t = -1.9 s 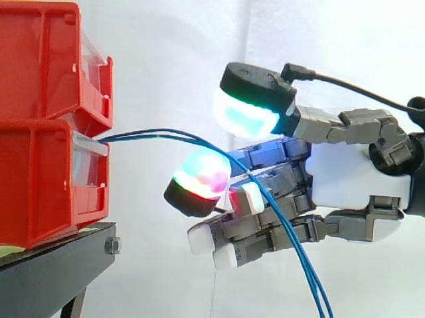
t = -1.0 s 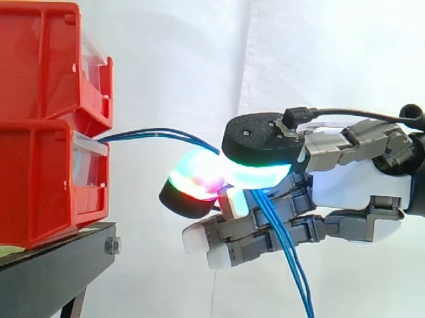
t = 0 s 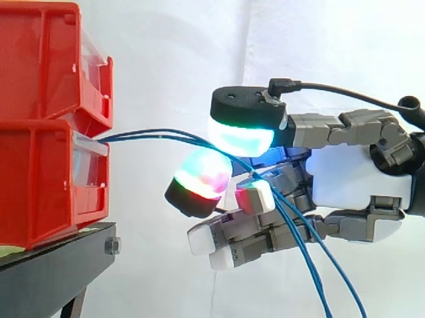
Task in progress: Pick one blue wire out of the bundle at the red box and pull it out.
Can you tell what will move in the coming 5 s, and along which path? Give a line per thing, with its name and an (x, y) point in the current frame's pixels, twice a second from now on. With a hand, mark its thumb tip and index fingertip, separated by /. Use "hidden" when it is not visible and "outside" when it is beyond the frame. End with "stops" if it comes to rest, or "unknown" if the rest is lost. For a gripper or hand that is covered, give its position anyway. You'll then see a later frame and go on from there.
blue wire: (248, 170) (249, 169) (249, 169) (246, 170) (241, 172) (239, 175) (245, 170) stops
blue wire: (247, 169) (248, 168) (248, 168) (244, 170) (240, 172) (238, 174) (244, 170) (240, 173) (242, 169) (242, 170) (241, 172)
blue wire with yellow tag: (256, 176) (257, 175) (256, 175) (241, 180) (222, 185) (194, 201) (191, 202) (189, 203) stops
five-fingered robot hand: (224, 143)/(211, 158) (229, 149)/(216, 158) (231, 151)/(217, 159) (234, 161)/(214, 161) (238, 173)/(211, 162) (234, 136)/(206, 162) (226, 139)/(214, 159) (223, 138)/(209, 160) (226, 147)/(212, 159) (227, 154)/(212, 160) (226, 157)/(212, 161)

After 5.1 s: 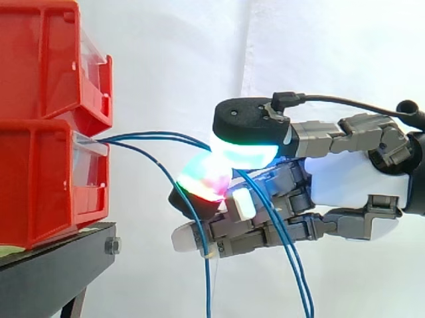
blue wire: (243, 173) (242, 168) (243, 166) (243, 168) (243, 170) (248, 161) (254, 152) (255, 153) (256, 154) (254, 158) (250, 163)
blue wire: (241, 173) (241, 169) (242, 166) (242, 168) (242, 170) (247, 161) (252, 152) (254, 153) (255, 154) (253, 157) (249, 162)
five-fingered robot hand: (226, 158)/(212, 162) (225, 154)/(210, 158) (225, 153)/(211, 155) (225, 155)/(213, 157) (226, 158)/(216, 159) (229, 149)/(219, 151) (233, 140)/(223, 142) (236, 134)/(228, 146) (239, 128)/(233, 150) (240, 135)/(233, 154) (240, 146)/(233, 159)

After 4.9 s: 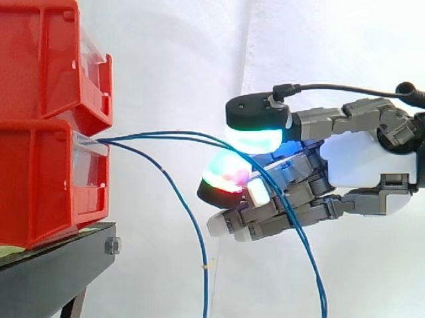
blue wire: (251, 162) (248, 166) (248, 164) (246, 163) (247, 162) (259, 146) (264, 149) (264, 150) (262, 144) (264, 143) (265, 142)
blue wire: (250, 161) (248, 166) (239, 170) (203, 192) (206, 194) (205, 197) (198, 196) stops
five-fingered robot hand: (240, 144)/(232, 158) (241, 151)/(233, 162) (240, 149)/(230, 158) (242, 150)/(228, 156) (242, 149)/(228, 155) (244, 132)/(226, 137) (247, 137)/(230, 140) (247, 120)/(233, 142) (250, 127)/(238, 140) (247, 125)/(237, 136) (247, 107)/(236, 134)

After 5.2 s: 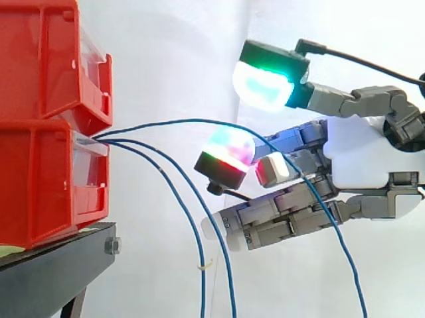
blue wire: (266, 141) (260, 135) (257, 132) (270, 140) (271, 140) (264, 137) (252, 129) (249, 127) (247, 125) (247, 126) (255, 135)
five-fingered robot hand: (247, 96)/(236, 134) (254, 125)/(239, 129) (252, 122)/(239, 128) (251, 121)/(238, 127) (251, 122)/(239, 128) (252, 123)/(240, 129) (252, 123)/(240, 128) (252, 124)/(239, 128) (252, 124)/(239, 127) (253, 125)/(239, 128) (265, 137)/(251, 140)

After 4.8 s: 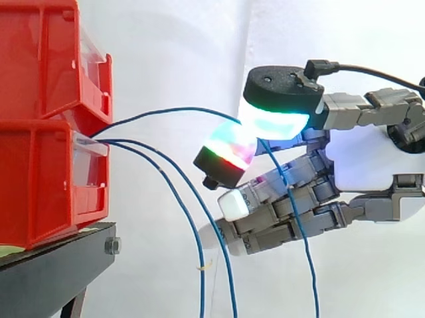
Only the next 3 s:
blue wire: (247, 127) (268, 146) (278, 139) (275, 136) stops
five-fingered robot hand: (254, 128)/(240, 130) (282, 150)/(267, 154) (295, 144)/(282, 149) (291, 140)/(279, 145) stops

